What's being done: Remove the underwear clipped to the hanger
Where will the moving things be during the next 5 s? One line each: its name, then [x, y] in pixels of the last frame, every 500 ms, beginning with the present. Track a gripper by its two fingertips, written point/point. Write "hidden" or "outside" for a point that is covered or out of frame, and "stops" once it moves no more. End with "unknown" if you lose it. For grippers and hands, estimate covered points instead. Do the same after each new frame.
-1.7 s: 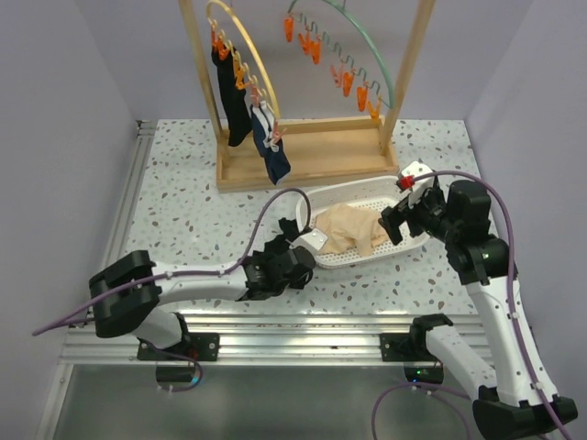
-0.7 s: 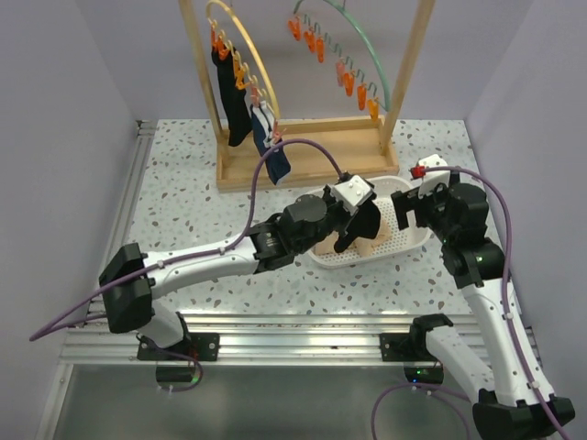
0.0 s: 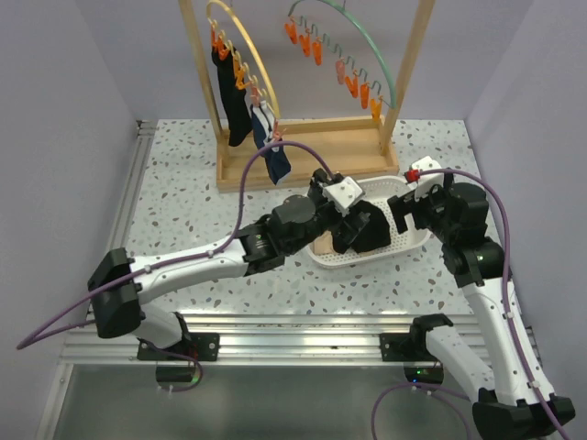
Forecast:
yellow clip hanger: [246, 57] [246, 57] [246, 57] [246, 57] [248, 50] [250, 41] [251, 39] [262, 50] [282, 85] [313, 135] [319, 164]
black underwear: [233, 97] [233, 97] [233, 97] [233, 97] [234, 97] [235, 97] [236, 94] [248, 102] [261, 146] [288, 182] [287, 214]
navy underwear with white trim: [270, 143] [270, 143] [270, 143] [270, 143] [276, 141] [283, 138] [284, 136] [295, 141] [318, 177] [362, 219] [372, 244]
robot's left gripper: [341, 184]/[368, 213] [253, 198]/[288, 220] [203, 216]/[241, 230] [196, 217]/[235, 229] [196, 217]/[235, 228] [197, 216]/[235, 227] [197, 216]/[235, 228] [195, 216]/[233, 227] [199, 213]/[236, 223] [223, 210]/[258, 221] [235, 174]/[266, 186]
robot's right gripper: [392, 208]/[425, 189] [346, 174]/[365, 143] [268, 119]/[291, 95] [258, 90]/[280, 77] [261, 87]/[266, 85] [263, 68]/[266, 67] [265, 61]/[269, 59] [277, 69]/[281, 67] [300, 102]/[303, 99] [352, 163]/[355, 159] [367, 192]/[370, 187]

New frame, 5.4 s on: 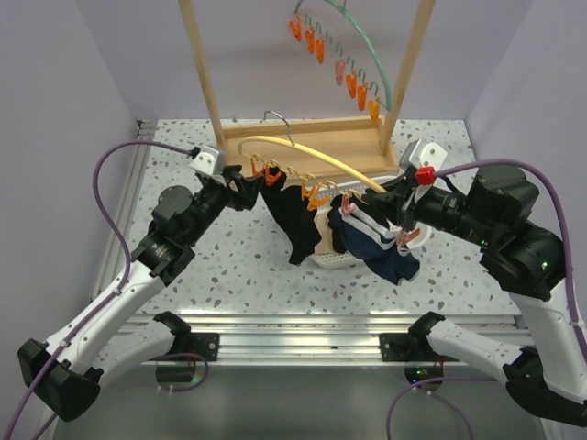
yellow clip hanger: [318, 170] [315, 168] [313, 168] [311, 169] [310, 166] [305, 165] [300, 166] stops
black underwear: [293, 216] [291, 217] [290, 218] [288, 219] [286, 228] [285, 231] [284, 232] stops
navy underwear with white trim: [374, 242] [370, 245] [370, 243] [367, 244] [365, 243] [361, 242] [357, 241] stops
robot's left gripper: [241, 166]/[263, 175] [245, 167]/[264, 174] [244, 166]/[263, 173] [249, 165]/[262, 170] [248, 166]/[255, 169] [216, 162]/[248, 171] [259, 187]/[282, 202] [269, 190]/[292, 205] [253, 181]/[279, 193] [266, 183]/[291, 194] [270, 182]/[294, 194]
robot's right gripper: [363, 194]/[365, 190] [360, 193]/[363, 189] [356, 193]/[358, 188] [353, 193]/[356, 189] [352, 191]/[354, 187] [345, 186]/[347, 182] [339, 187]/[341, 183] stops

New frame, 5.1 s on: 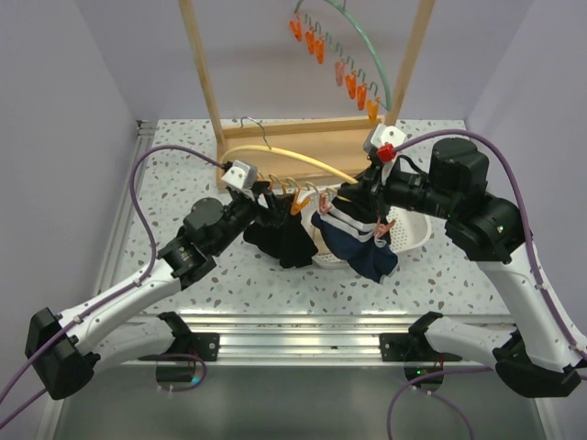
yellow clip hanger: [301, 169] [303, 170] [305, 169] [306, 168] [306, 168] [299, 165] [298, 166] [298, 163] [296, 156] [298, 150] [304, 132]
navy underwear with white trim: [356, 241] [358, 241] [358, 242] [358, 242] [358, 242] [351, 240] [350, 241] [350, 240] [348, 233] [348, 227] [349, 217]
robot's left gripper: [270, 182]/[294, 194] [275, 183]/[298, 194] [279, 183]/[302, 192] [283, 181]/[297, 186] [280, 181]/[298, 187] [271, 181]/[296, 192] [273, 184]/[297, 198] [287, 190]/[288, 190] [272, 187]/[297, 205] [239, 195]/[272, 212] [241, 244]/[273, 245]
robot's right gripper: [339, 190]/[341, 186] [339, 191]/[341, 187] [339, 191]/[341, 188] [340, 191]/[343, 187] [339, 190]/[341, 186] [333, 185]/[336, 182] [332, 187]/[334, 183] [333, 187]/[335, 183] [332, 177]/[335, 174] [335, 174]/[338, 171] [342, 158]/[345, 155]

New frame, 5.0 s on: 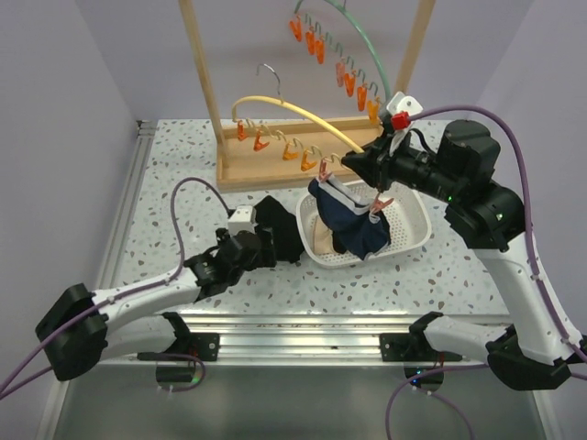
yellow clip hanger: [305, 130] [308, 131] [315, 128] [334, 111] [338, 107] [310, 119] [272, 128] [247, 131] [240, 133] stops
black underwear: [276, 230] [276, 230] [274, 235] [322, 221] [339, 227] [331, 230] stops
navy underwear with white trim: [349, 216] [354, 215] [359, 217] [374, 203] [377, 202] [358, 206] [332, 205] [315, 204] [312, 202] [312, 204] [318, 211]
robot's left gripper: [242, 247]/[273, 247] [260, 248]/[279, 243] [275, 223]/[276, 223] [325, 206]/[326, 206] [330, 212]/[347, 226] [285, 196]/[310, 223] [264, 185]/[291, 209] [263, 169]/[291, 186] [260, 162]/[287, 177] [262, 156]/[283, 167] [268, 158]/[270, 159]
robot's right gripper: [343, 158]/[346, 154] [346, 158]/[348, 155] [356, 156]/[358, 153] [371, 140]/[375, 136] [377, 140]/[380, 136] [344, 148]/[347, 144] [298, 143]/[300, 139] [287, 142]/[288, 139] [283, 145]/[284, 141] stops

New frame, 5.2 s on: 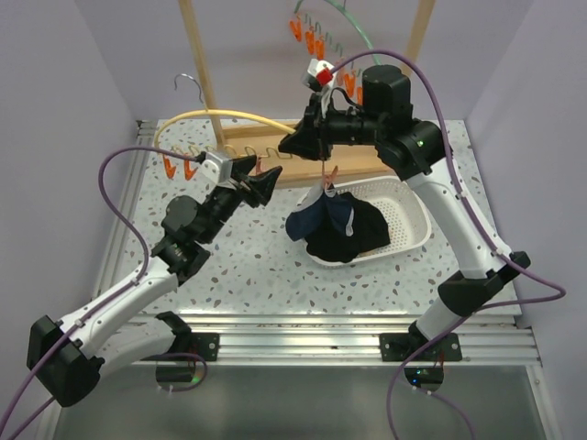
yellow clip hanger: [238, 135] [229, 141] [197, 150] [189, 150] [189, 149] [194, 147] [225, 126] [311, 68] [298, 46] [288, 47] [278, 49]
navy underwear with white trim: [320, 214] [307, 216] [296, 219] [288, 221] [283, 232] [268, 258] [266, 263] stops
robot's left gripper: [259, 154]/[279, 165] [235, 174]/[262, 191] [259, 191]/[283, 211] [251, 183]/[278, 202] [259, 181]/[274, 192] [252, 176]/[276, 195] [220, 185]/[252, 206] [203, 197]/[238, 211] [190, 205]/[226, 216] stops
robot's right gripper: [280, 147]/[281, 144] [266, 151]/[267, 148] [224, 162]/[226, 158] [212, 163]/[214, 159] [212, 163]/[214, 159] [212, 164]/[214, 160] [249, 138]/[251, 134] [339, 91]/[343, 88] [318, 65]/[322, 63] [311, 72]/[317, 69] [314, 82]/[348, 54]

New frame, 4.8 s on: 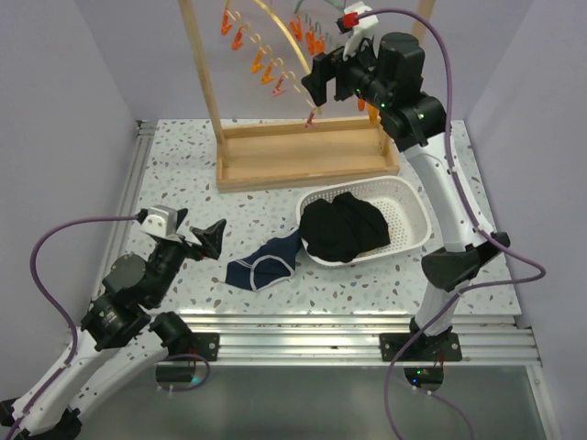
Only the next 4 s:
yellow clip hanger: [275, 48] [283, 52] [285, 57] [280, 56] stops
navy underwear with white trim: [266, 263] [266, 263] [266, 263] [266, 263] [262, 265] [309, 189] [384, 196] [390, 206] [391, 215]
robot's right gripper: [303, 81]/[334, 62] [330, 175]/[338, 127] [310, 279]/[287, 251] [289, 273]/[271, 250] [274, 259]/[274, 259] [324, 176]/[324, 175] [395, 182]/[395, 182] [385, 221]/[399, 207] [407, 186]/[439, 173]

